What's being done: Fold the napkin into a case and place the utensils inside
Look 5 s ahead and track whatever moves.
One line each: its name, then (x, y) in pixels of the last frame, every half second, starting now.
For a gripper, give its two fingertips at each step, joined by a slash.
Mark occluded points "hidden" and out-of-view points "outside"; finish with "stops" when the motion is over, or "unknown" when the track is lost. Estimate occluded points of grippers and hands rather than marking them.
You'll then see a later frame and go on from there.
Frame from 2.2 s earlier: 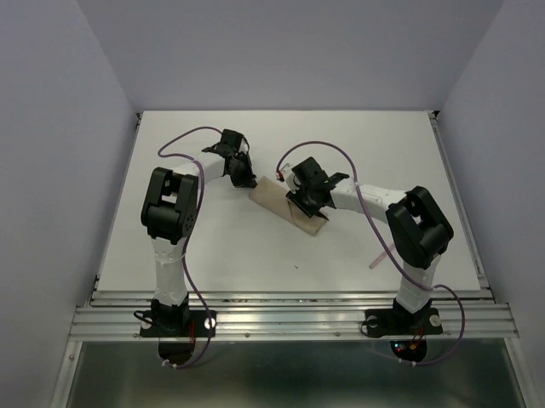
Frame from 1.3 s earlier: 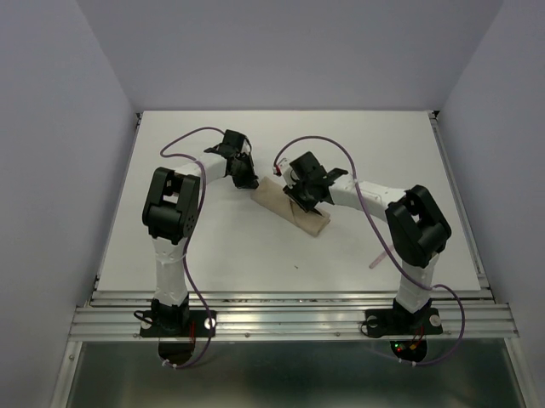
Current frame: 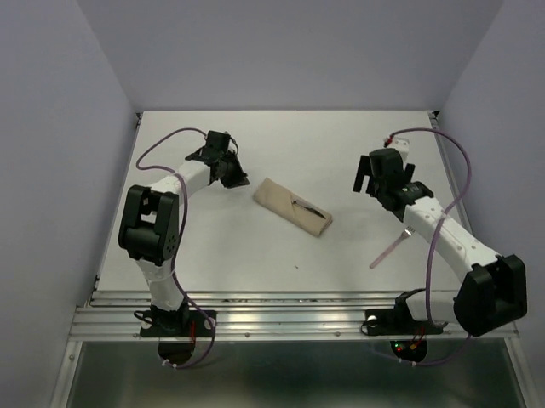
pink-handled fork: (393, 247) (393, 247) (390, 238) (387, 224) (386, 223) (391, 226) (386, 229) (362, 221) (359, 218) (352, 216) (344, 214)
robot's left gripper: (248, 182)/(248, 182) (239, 175)/(240, 175) (238, 174)/(239, 174) (237, 177)/(238, 177) (244, 180)/(245, 180) (248, 184)/(248, 184) (250, 183)/(251, 183) (254, 184)/(254, 184) (250, 183)/(250, 182) (247, 190)/(248, 190) (249, 191)/(249, 191)
robot's right gripper: (358, 182)/(387, 187) (368, 234)/(390, 254) (351, 230)/(372, 248) (333, 193)/(357, 204) (365, 203)/(393, 208) (361, 215)/(384, 214) (362, 209)/(370, 209) (355, 201)/(358, 201) (350, 204)/(363, 205) (359, 213)/(362, 214) (356, 206)/(358, 205)

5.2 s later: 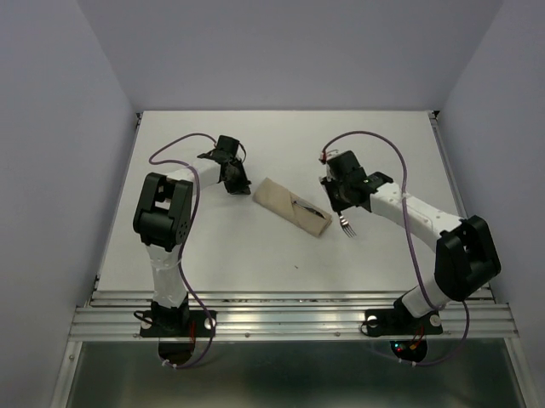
pink-handled fork: (341, 213) (336, 223) (333, 230) (323, 227) (312, 223) (305, 218) stops
robot's left gripper: (249, 192)/(249, 192) (252, 191)/(252, 191) (254, 191)/(254, 191) (258, 193)/(258, 193) stops
robot's right gripper: (334, 204)/(336, 204) (327, 220)/(328, 219) (324, 227)/(325, 225) (316, 224)/(317, 223) (304, 220)/(305, 218) (298, 216)/(299, 215) (295, 213)/(301, 205) (305, 217)/(311, 211) (306, 222)/(311, 216) (307, 222)/(309, 220) (305, 220)/(306, 218)

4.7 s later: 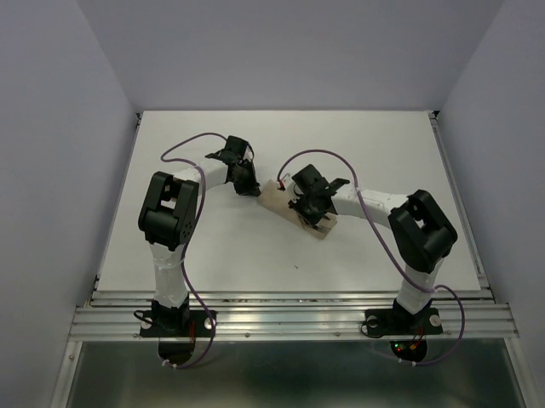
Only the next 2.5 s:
robot's left gripper: (261, 195)/(261, 195) (261, 194)/(261, 194) (261, 194)/(261, 194) (262, 195)/(262, 195) (260, 194)/(260, 194) (252, 172)/(252, 172)
robot's right gripper: (307, 221)/(308, 219) (304, 220)/(306, 218) (301, 219)/(303, 217) (300, 216)/(310, 204) (324, 194)/(346, 182) (381, 188)/(410, 200)

